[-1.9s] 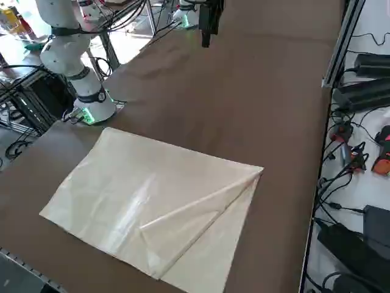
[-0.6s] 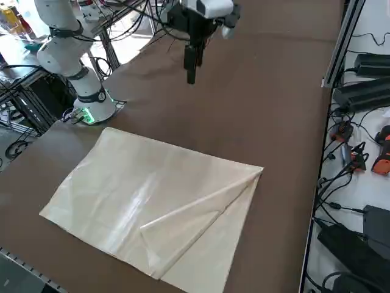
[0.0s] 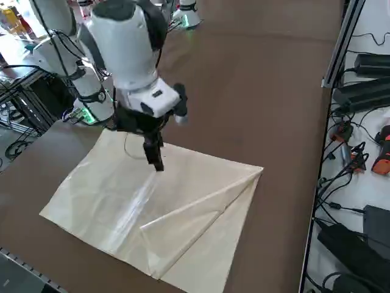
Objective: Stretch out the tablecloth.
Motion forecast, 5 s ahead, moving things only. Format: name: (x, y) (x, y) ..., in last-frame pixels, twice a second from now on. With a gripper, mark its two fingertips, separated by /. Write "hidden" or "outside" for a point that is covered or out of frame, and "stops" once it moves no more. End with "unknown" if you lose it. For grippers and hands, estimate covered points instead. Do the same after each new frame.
gripper: (159, 172)/(159, 148) (155, 211)/(148, 190) (157, 226)/(148, 207) (150, 235)/(141, 216) (151, 237)/(142, 218) (154, 241)/(145, 222) (156, 243)/(148, 225) (155, 237)/(154, 233) (160, 233)/(160, 232) (180, 218)/(179, 217) (190, 188)/(190, 187)

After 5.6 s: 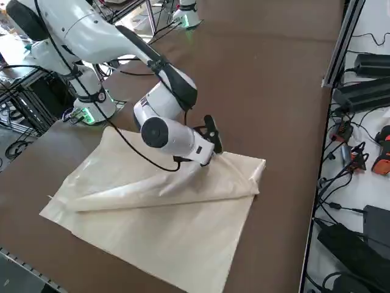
cream tablecloth: (161, 203) (163, 200) (165, 196) (167, 194) (167, 192) (167, 191) (168, 190) (168, 190) (170, 186) (171, 184) (171, 183)
gripper: (210, 151)/(209, 150) (220, 128)/(220, 127) (229, 111)/(229, 110) (236, 105)/(236, 104) (245, 101)/(245, 100) (249, 105)/(250, 105) (253, 111)/(253, 111) (257, 115)/(258, 114) (265, 102)/(266, 101) (269, 96)/(269, 96) (274, 96)/(274, 96)

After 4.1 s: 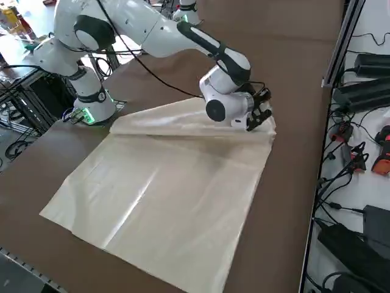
cream tablecloth: (170, 186) (171, 184) (171, 182) (172, 181) (172, 180) stops
gripper: (267, 99)/(267, 99) (270, 96)/(270, 95) (274, 96)/(275, 96) (276, 93)/(276, 93) (274, 91)/(276, 91) (276, 89)/(278, 88) (276, 87)/(278, 85) (274, 88)/(281, 83) (270, 95)/(285, 80) (260, 93)/(271, 75) (243, 91)/(250, 74)

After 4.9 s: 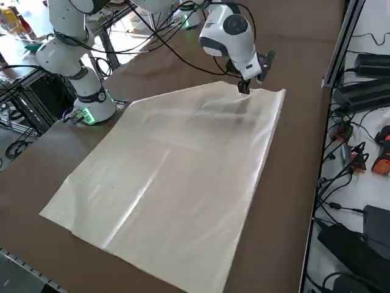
cream tablecloth: (174, 178) (174, 178) (174, 178) (174, 178) (174, 178) (174, 178) (173, 178) (173, 180) (172, 183) (171, 185) (171, 187)
gripper: (247, 93)/(255, 76) (234, 84)/(236, 69) (217, 81)/(214, 70) (205, 86)/(199, 78) (201, 91)/(194, 84) (199, 92)/(194, 86) (201, 96)/(197, 93) (202, 94)/(202, 93) (209, 104)/(209, 104) (212, 114)/(212, 114) (216, 129)/(216, 128)

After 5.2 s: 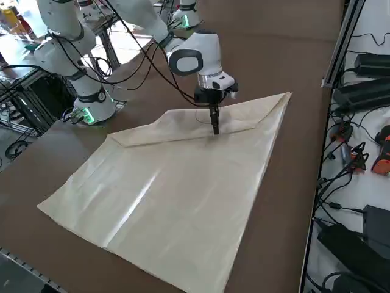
gripper: (217, 133)/(217, 128) (218, 133)/(218, 122) (211, 121)/(215, 109) (194, 114)/(202, 103) (191, 106)/(202, 96) (197, 103)/(209, 93) (205, 108)/(218, 99) (212, 120)/(225, 112) (219, 122)/(232, 114) (217, 126)/(231, 118) (217, 128)/(230, 121)

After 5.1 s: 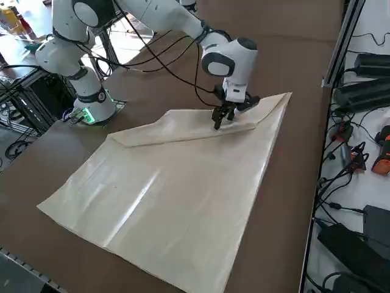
gripper: (217, 128)/(230, 121) (218, 130)/(227, 125) (220, 134)/(223, 132) (222, 139)/(223, 138) (221, 145)/(222, 144) (218, 150)/(219, 149) (219, 152)/(219, 151) (217, 155)/(222, 148) (219, 153)/(227, 141) (219, 126)/(226, 115) (212, 104)/(216, 95)

